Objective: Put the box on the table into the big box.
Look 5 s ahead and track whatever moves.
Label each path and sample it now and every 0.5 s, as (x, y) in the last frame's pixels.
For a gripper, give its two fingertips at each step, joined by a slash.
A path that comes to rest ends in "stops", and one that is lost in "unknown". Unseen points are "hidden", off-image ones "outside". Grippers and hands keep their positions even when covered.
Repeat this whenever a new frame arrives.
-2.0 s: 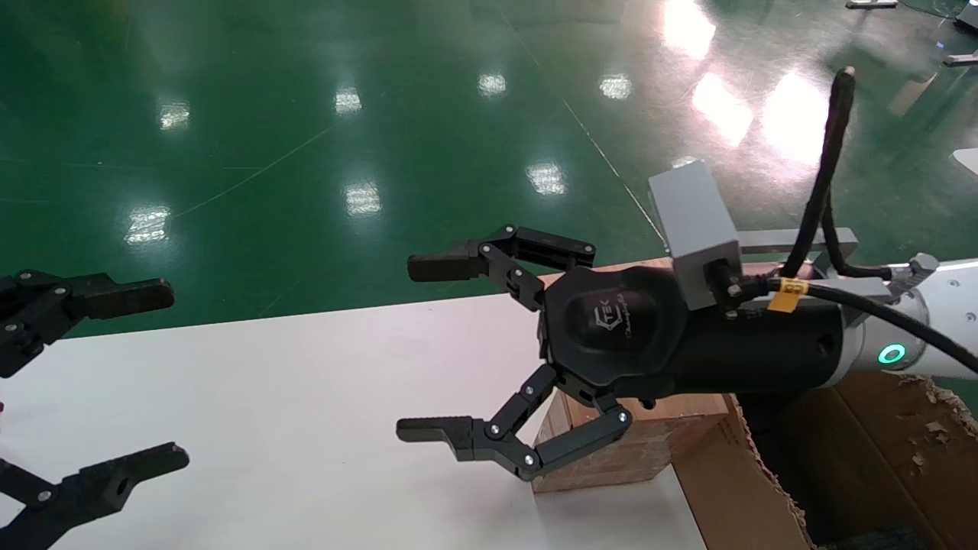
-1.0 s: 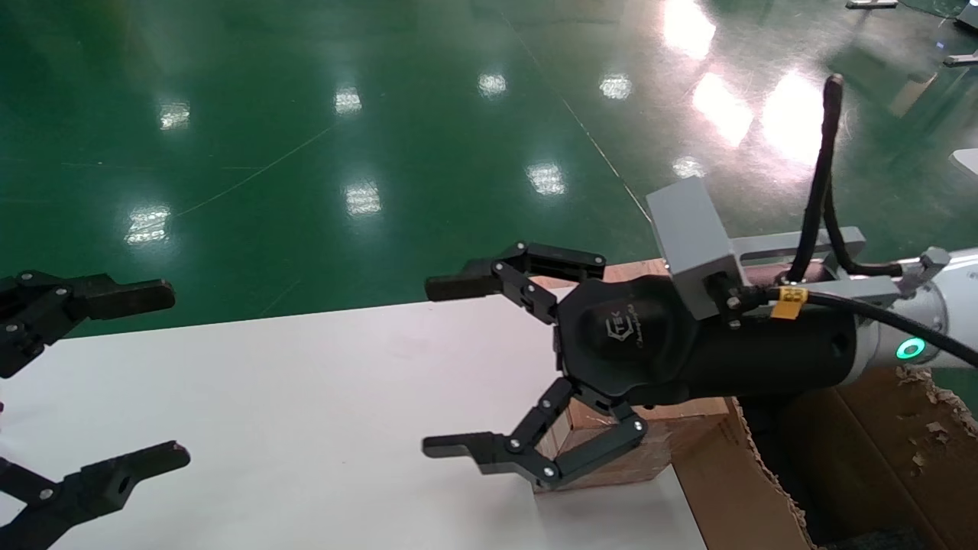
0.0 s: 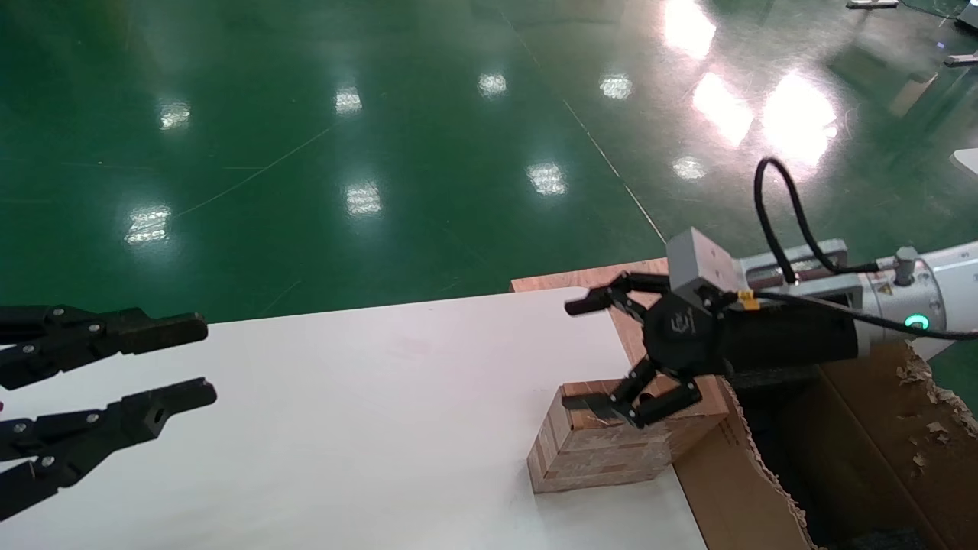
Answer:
small brown cardboard box with a round hole: (607, 434) (607, 434) (607, 434) (607, 434) (607, 434) (607, 434) (609, 433) (612, 415) (695, 322) (862, 307) (917, 383)
robot's left gripper: (107, 400)/(102, 333) (113, 373)/(111, 354) (113, 367)/(112, 360) (113, 367)/(112, 360) (113, 367)/(112, 359) (112, 380)/(109, 347) (101, 413)/(95, 323) (82, 442)/(76, 308) (77, 449)/(70, 304) stops
robot's right gripper: (565, 400)/(565, 325) (595, 430)/(592, 357) (610, 449)/(605, 377) (623, 447)/(618, 378) (624, 447)/(619, 378) (623, 446)/(618, 380) (617, 438)/(613, 389) (606, 407)/(605, 378) (681, 289)/(685, 257) (909, 298)/(927, 270) (952, 350)/(975, 336)

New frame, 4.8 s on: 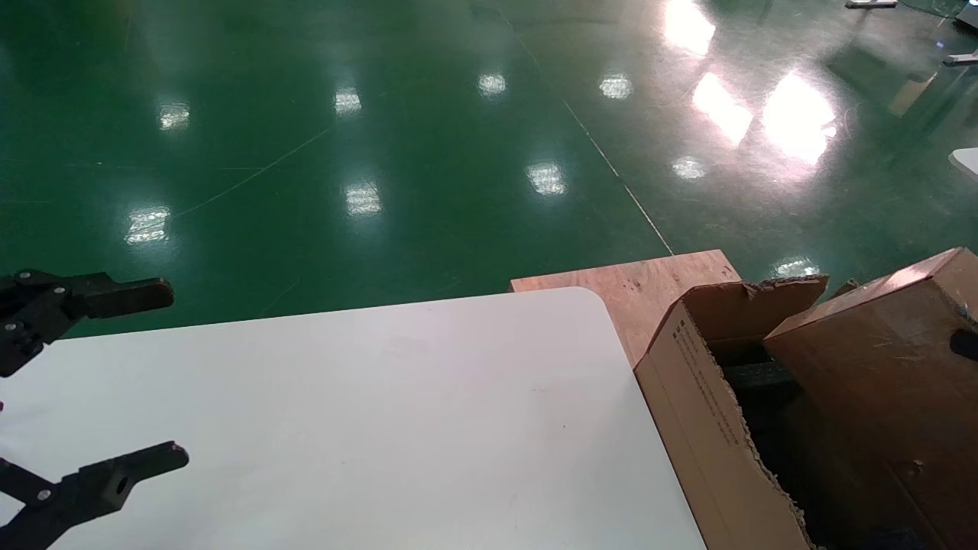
small brown cardboard box with a round hole: (914, 374) (921, 396) (923, 412) (908, 408) (905, 404) (912, 391) (918, 408) (944, 443) (939, 441) (927, 434) (912, 432)
robot's right gripper: (947, 332)/(970, 313) (957, 371)/outside (956, 368)/outside (935, 370)/(957, 366) (923, 365)/(945, 362) (940, 347)/(962, 343) (959, 367)/outside outside (966, 400)/outside (950, 381)/(975, 378) (926, 385)/(949, 383)

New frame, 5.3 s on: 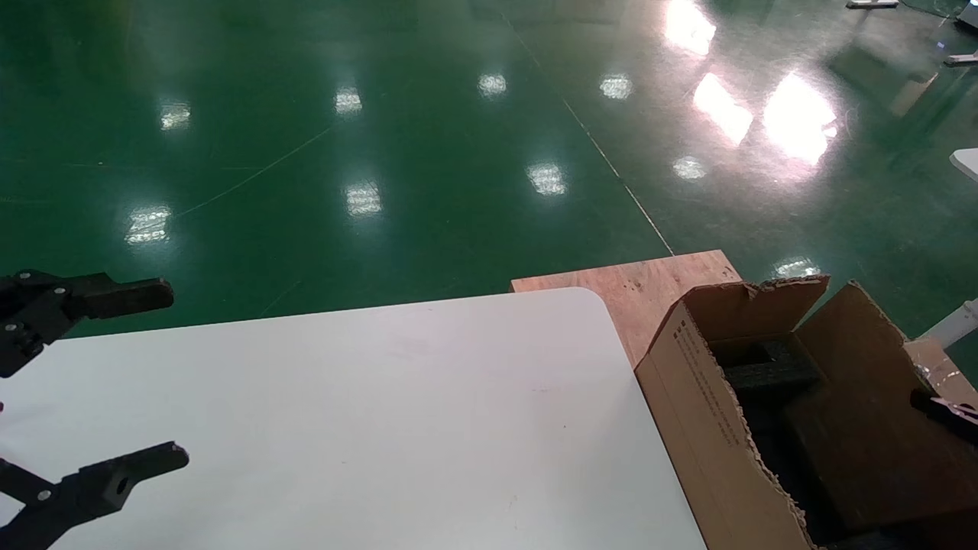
small brown cardboard box with a round hole: (908, 440) (898, 444) (889, 449) (882, 456) (877, 466) (873, 463) (859, 457) (840, 471) (828, 487) stops
robot's right gripper: (924, 399)/(947, 397) (915, 414)/(938, 412) (890, 408)/(912, 404) (868, 430)/(889, 427) (867, 440)/(888, 437) (866, 439)/(891, 435) (862, 442)/(902, 434) (848, 434)/(898, 422) (781, 388)/(826, 361) (741, 338)/(786, 301) (740, 321)/(784, 279)

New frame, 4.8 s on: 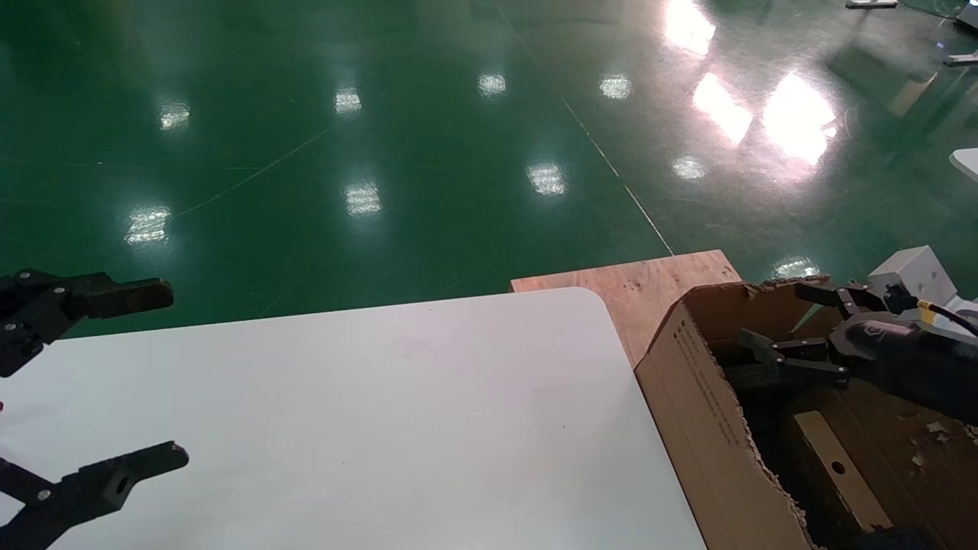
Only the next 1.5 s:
robot's right gripper: (740, 331)/(786, 292) (715, 297)/(753, 244) (609, 292)/(632, 222) (487, 339)/(498, 247)

